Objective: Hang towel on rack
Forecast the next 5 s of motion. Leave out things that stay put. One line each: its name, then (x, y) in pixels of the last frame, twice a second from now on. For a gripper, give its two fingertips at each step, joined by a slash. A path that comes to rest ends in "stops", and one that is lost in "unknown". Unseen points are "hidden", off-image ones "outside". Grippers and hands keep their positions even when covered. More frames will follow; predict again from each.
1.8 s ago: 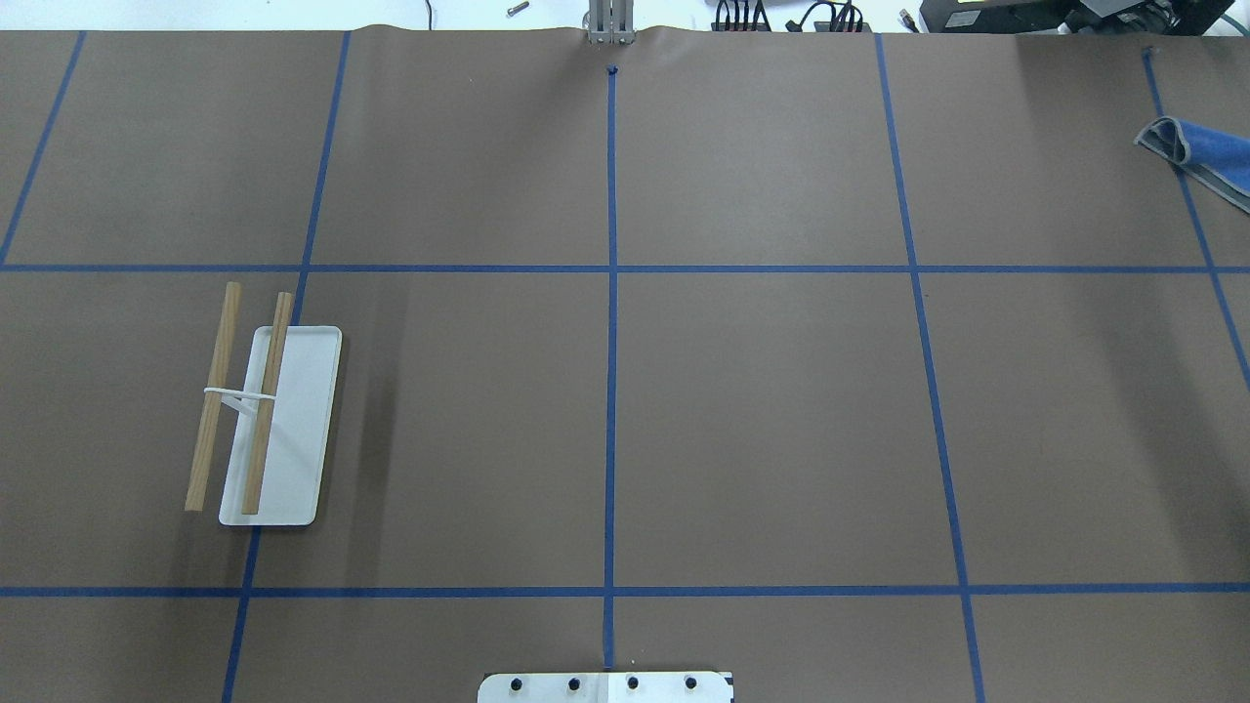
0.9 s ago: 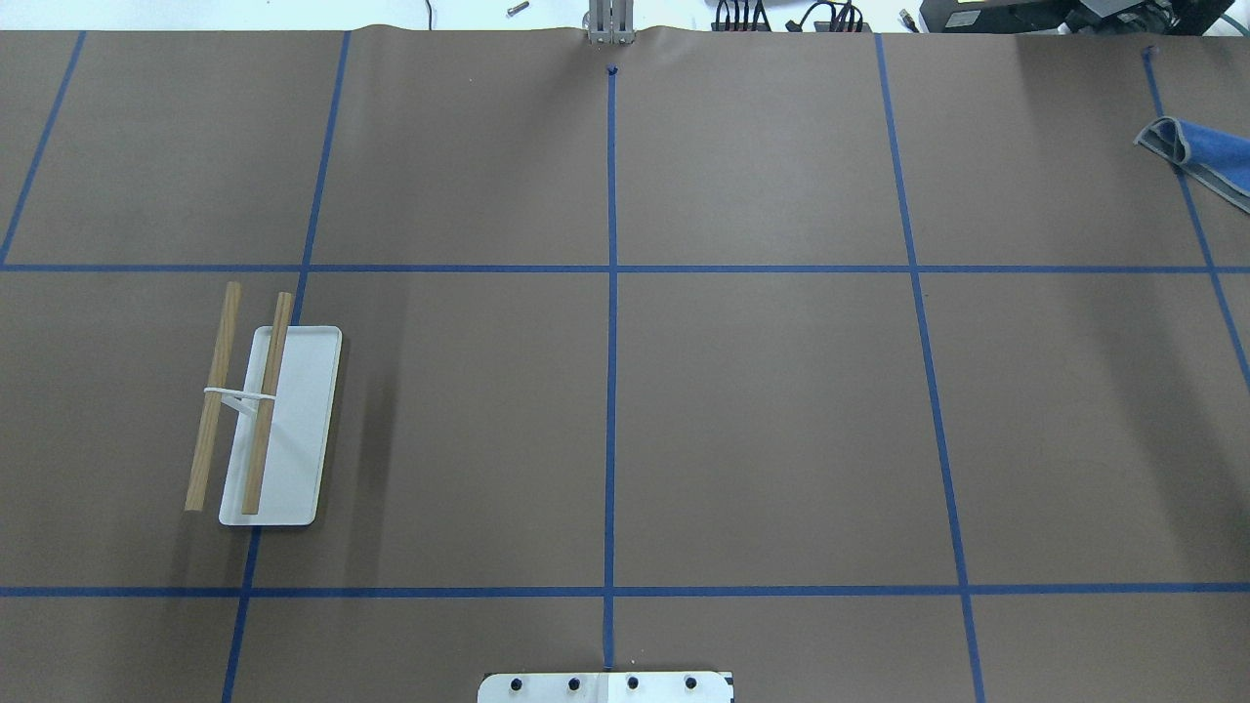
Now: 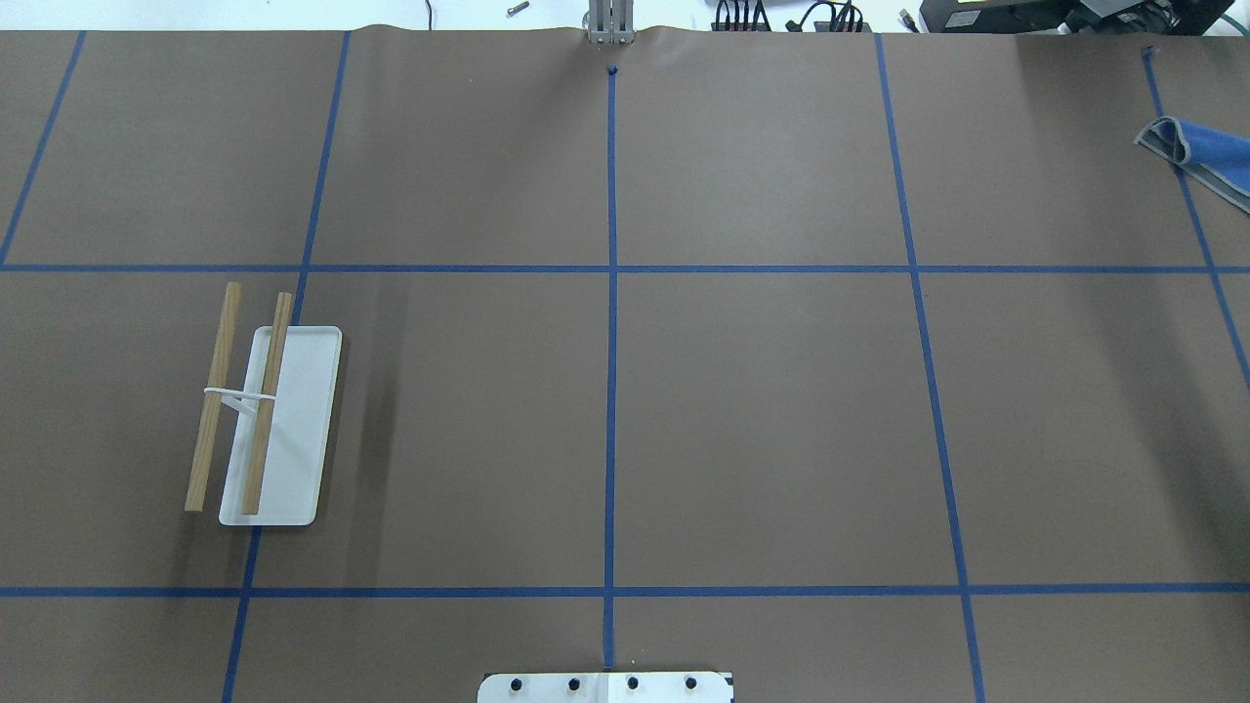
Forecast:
blue towel: (1205, 158) (1205, 158) (1205, 158) (1205, 158) (1205, 158) (1205, 157) (1205, 155) (1185, 139) (1154, 123) (1123, 107) (1032, 125)
robot's left gripper: outside outside outside outside outside outside outside outside outside outside outside/(26, 77)
robot's right gripper: outside outside (1171, 147)/(1237, 111) (1139, 177)/(1202, 139) (1168, 178)/(1229, 143) (1189, 163)/(1225, 143) (1205, 142)/(1206, 141) (1221, 101)/(1222, 100) (1231, 68)/(1232, 68) (1204, 46)/(1206, 45) (1072, 72)/(1074, 72)

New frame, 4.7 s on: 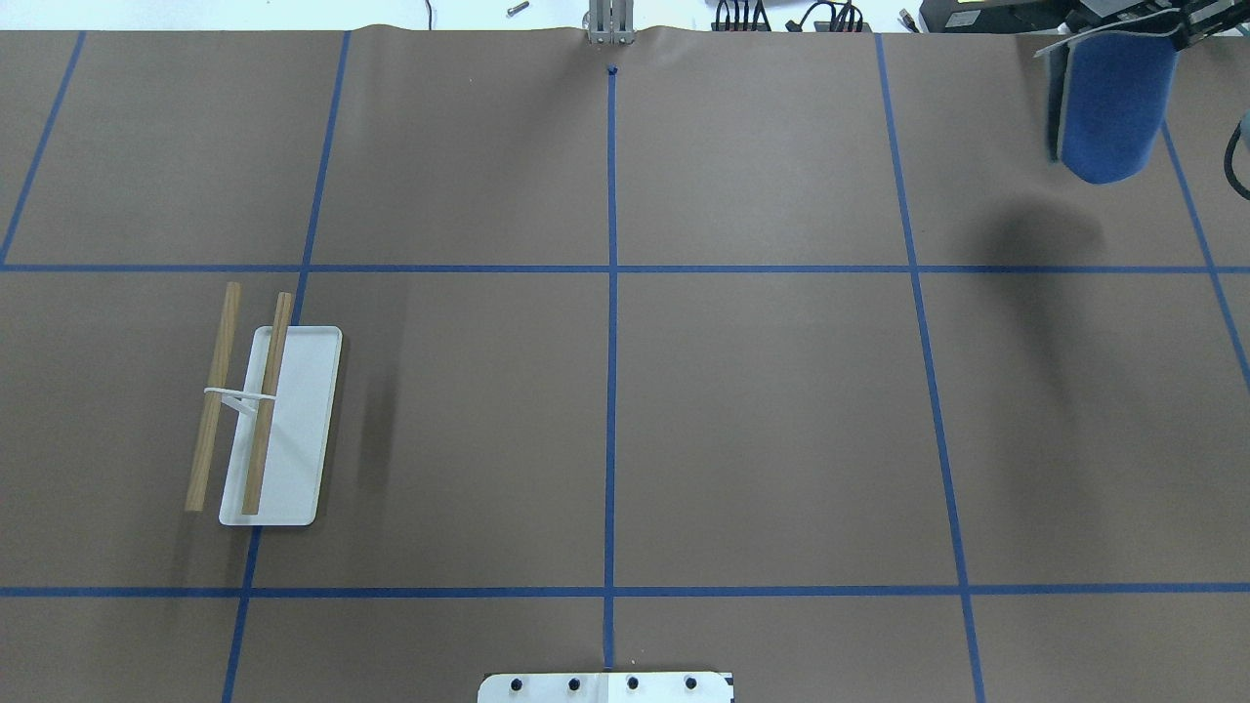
blue towel: (1111, 102) (986, 139) (861, 177) (736, 214) (681, 232) (646, 248) (638, 256) (635, 259) (633, 260) (627, 261) (618, 264)
robot's left gripper: outside (51, 118)/(101, 52) (298, 145)/(341, 64) (412, 178)/(453, 94) (479, 225)/(520, 145) (545, 252)/(579, 167) (562, 248)/(588, 159) (565, 247)/(590, 157) (569, 237)/(590, 157) (583, 205)/(590, 177) (586, 192)/(586, 190)
robot's right gripper: (1163, 49)/(1164, 49) (1016, 92)/(1017, 91) (890, 124)/(891, 124) (755, 167)/(756, 167) (678, 188)/(679, 189) (648, 209)/(649, 209) (633, 223)/(634, 223) stops

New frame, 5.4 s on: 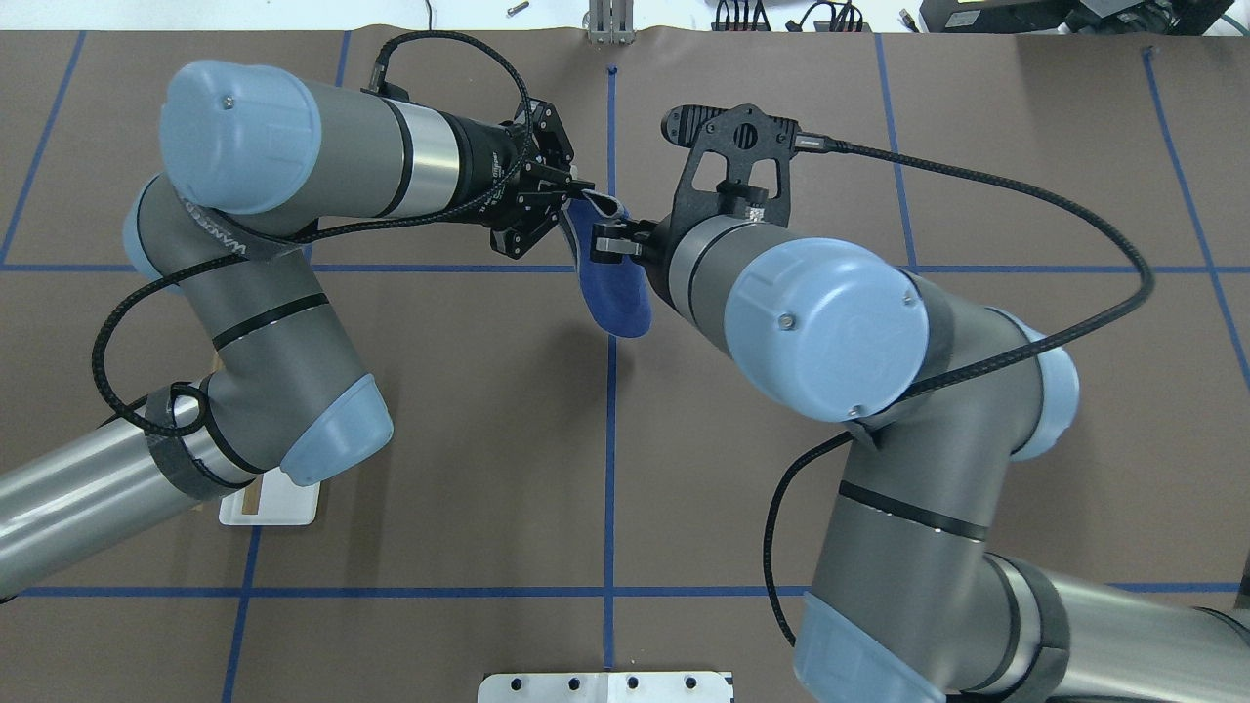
blue towel: (609, 268) (594, 257) (526, 303) (446, 303) (364, 302) (311, 303) (297, 321) (254, 331) (216, 323) (230, 322) (268, 330)
robot's left gripper: (584, 190)/(584, 187) (568, 187)/(569, 185) (502, 231)/(503, 229) (419, 268)/(420, 267) (310, 256)/(311, 256) (250, 270)/(252, 270) (253, 289)/(254, 289) (182, 313)/(184, 313) (111, 295)/(112, 295) (96, 293)/(110, 299) (43, 265)/(91, 281)
robot's right gripper: (627, 229)/(670, 233) (692, 197)/(786, 206) (820, 149)/(908, 144) (961, 98)/(1043, 77) (1066, 87)/(1144, 56) (1082, 88)/(1160, 56) (1088, 88)/(1166, 57) (1147, 102)/(1220, 71) (1165, 122)/(1236, 90) (1171, 130)/(1241, 99) (1206, 162)/outside

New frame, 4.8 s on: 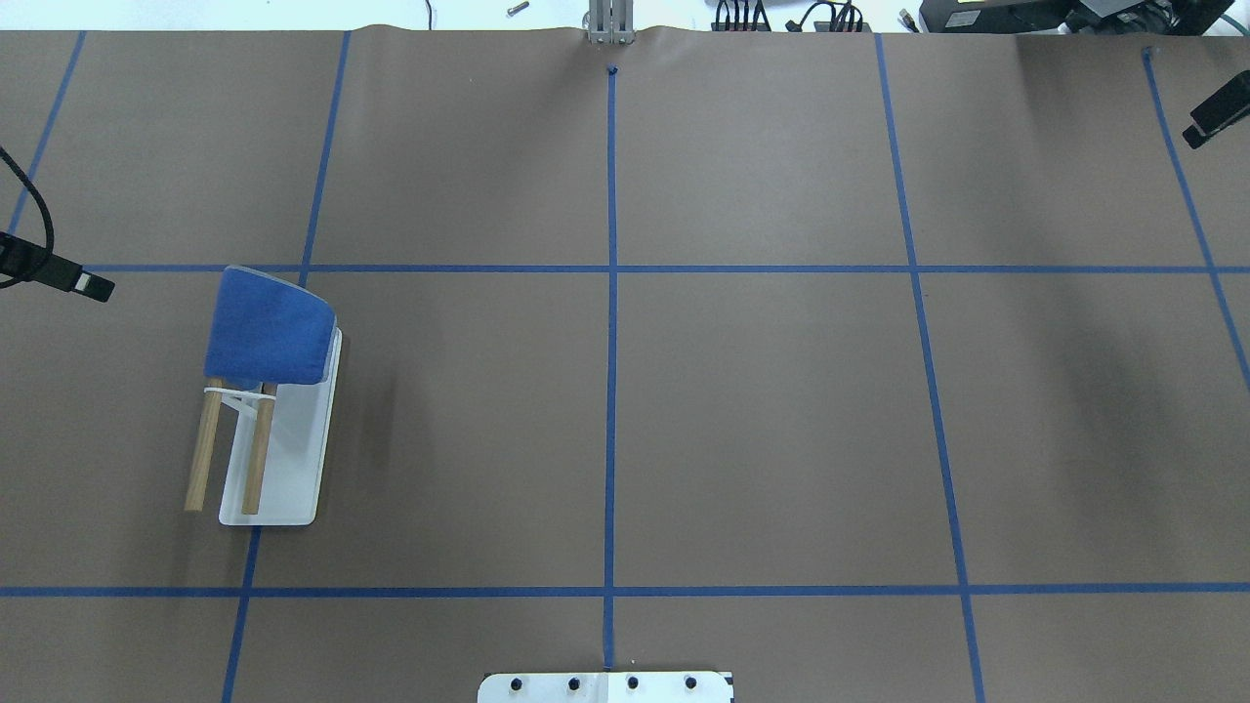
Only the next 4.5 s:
robot's left gripper: (68, 277)/(107, 292) outside/(46, 258) outside outside outside outside outside outside outside outside
robot's right gripper: (1186, 148)/outside outside outside outside outside outside outside outside outside outside

